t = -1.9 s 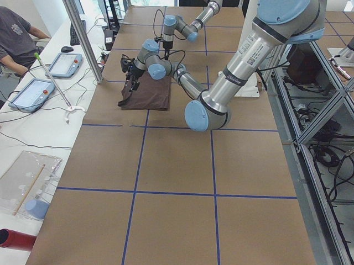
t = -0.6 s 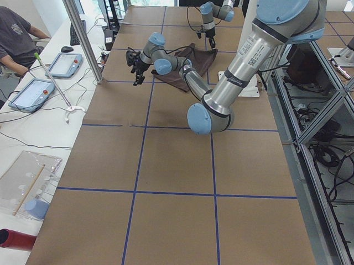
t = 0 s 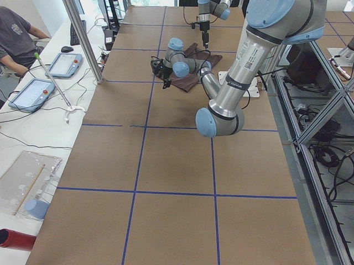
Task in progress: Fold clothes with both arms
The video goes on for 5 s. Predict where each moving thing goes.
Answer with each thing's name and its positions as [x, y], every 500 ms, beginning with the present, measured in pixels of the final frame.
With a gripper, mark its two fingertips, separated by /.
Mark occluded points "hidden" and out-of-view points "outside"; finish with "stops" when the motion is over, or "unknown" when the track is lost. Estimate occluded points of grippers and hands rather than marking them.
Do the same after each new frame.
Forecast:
dark brown cloth: [188, 67] [188, 67] [188, 67] [188, 67] [188, 67] [185, 68] [176, 74] [165, 81] [160, 84] stops
robot's left gripper: [157, 87]/[154, 77] [186, 91]/[181, 83] [190, 92]/[186, 86] [190, 92]/[186, 87] [188, 91]/[187, 89] [186, 89]/[186, 89] [164, 93]/[163, 93] [135, 94]/[135, 94] [125, 93]/[125, 92] [126, 93]/[126, 85] [137, 91]/[137, 80]
robot's right gripper: [211, 51]/[209, 49] [194, 42]/[193, 41] [192, 40]/[191, 39] [191, 40]/[190, 39] [191, 39]/[190, 38] [191, 39]/[190, 38] [191, 39]/[190, 38] [191, 40]/[190, 39] [190, 41]/[189, 40] [188, 42]/[187, 41] [183, 52]/[183, 48]

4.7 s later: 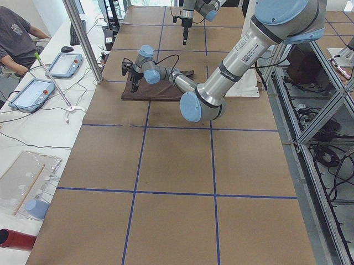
robot's left gripper: [130, 92]/[130, 82] [143, 91]/[144, 80] [153, 91]/[154, 80] [154, 92]/[154, 80] [154, 91]/[155, 80] [155, 92]/[156, 80] stops
robot's right gripper: [185, 44]/[185, 42] [183, 59]/[183, 53] [185, 73]/[184, 66] [188, 78]/[187, 69] [189, 76]/[188, 67] [188, 72]/[187, 62] [187, 67]/[186, 58] [183, 65]/[181, 56] [177, 72]/[176, 64] [179, 75]/[177, 66] [181, 76]/[180, 67]

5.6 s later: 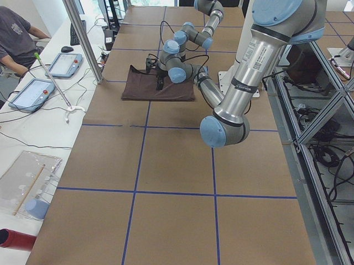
robot's left gripper: [157, 90]/[158, 78] [157, 89]/[158, 77] [157, 88]/[157, 77] [161, 89]/[160, 77] [180, 94]/[175, 83] [190, 100]/[184, 90] [192, 101]/[186, 92] [192, 101]/[187, 93] [190, 100]/[188, 96] [190, 96]/[190, 96] [191, 94]/[191, 94]
robot's right gripper: [182, 75]/[180, 67] [180, 73]/[179, 64] [180, 64]/[180, 56] [177, 59]/[176, 52] [176, 57]/[176, 50] [177, 56]/[176, 50] [177, 56]/[177, 50] [177, 56]/[177, 50] [177, 56]/[177, 50] [177, 56]/[177, 50] [184, 64]/[188, 59]

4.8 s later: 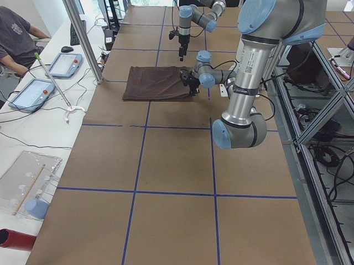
robot's left gripper: [190, 94]/[190, 94] [191, 94]/[191, 94] [191, 94]/[190, 94] [190, 94]/[190, 94] [190, 94]/[190, 94] [190, 94]/[190, 94] [190, 94]/[190, 94] [190, 94]/[190, 94] [190, 93]/[190, 92] [200, 89]/[199, 88] [205, 85]/[205, 85]
robot's right gripper: [180, 60]/[183, 54] [189, 70]/[195, 66] [191, 74]/[198, 69] [188, 77]/[196, 73] [188, 78]/[195, 74] [188, 78]/[196, 73] [189, 78]/[194, 75] [191, 76]/[191, 76] [191, 75]/[191, 74] [197, 71]/[198, 71] [198, 70]/[198, 70]

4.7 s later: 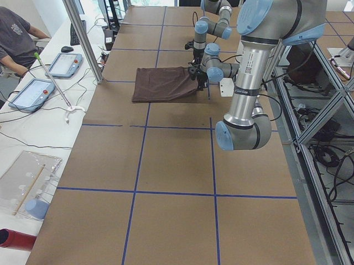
dark brown cloth: [166, 84] [165, 86] [163, 87] [161, 88] stops
robot's left gripper: [204, 87]/[204, 87] [199, 84]/[199, 83] [178, 83]/[178, 83] [165, 87]/[165, 87] [145, 92]/[144, 91] [127, 100]/[125, 90] [133, 101]/[132, 89] stops
robot's right gripper: [200, 70]/[200, 70] [193, 68]/[193, 68] [174, 67]/[174, 67] [160, 70]/[160, 70] [147, 73]/[148, 72] [135, 70]/[141, 67] [145, 70]/[150, 63] [156, 79]/[159, 70] [157, 81]/[158, 71] [154, 78]/[154, 69] [152, 76]/[152, 67]

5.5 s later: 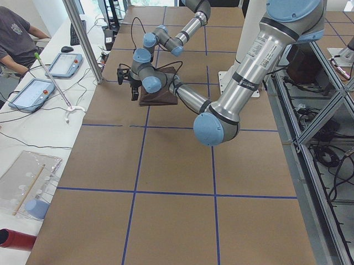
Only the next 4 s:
robot's left gripper: [133, 100]/[132, 88] [133, 100]/[132, 88] [129, 103]/[130, 90] [116, 136]/[124, 123] [112, 168]/[127, 154] [121, 184]/[135, 169] [135, 191]/[146, 174] [148, 191]/[157, 173] [148, 189]/[156, 171]
robot's right gripper: [148, 75]/[148, 66] [144, 70]/[144, 61] [141, 56]/[141, 47] [148, 23]/[147, 18] [162, 5]/outside [168, 3]/outside [170, 4]/[169, 0] [176, 3]/outside [176, 3]/outside

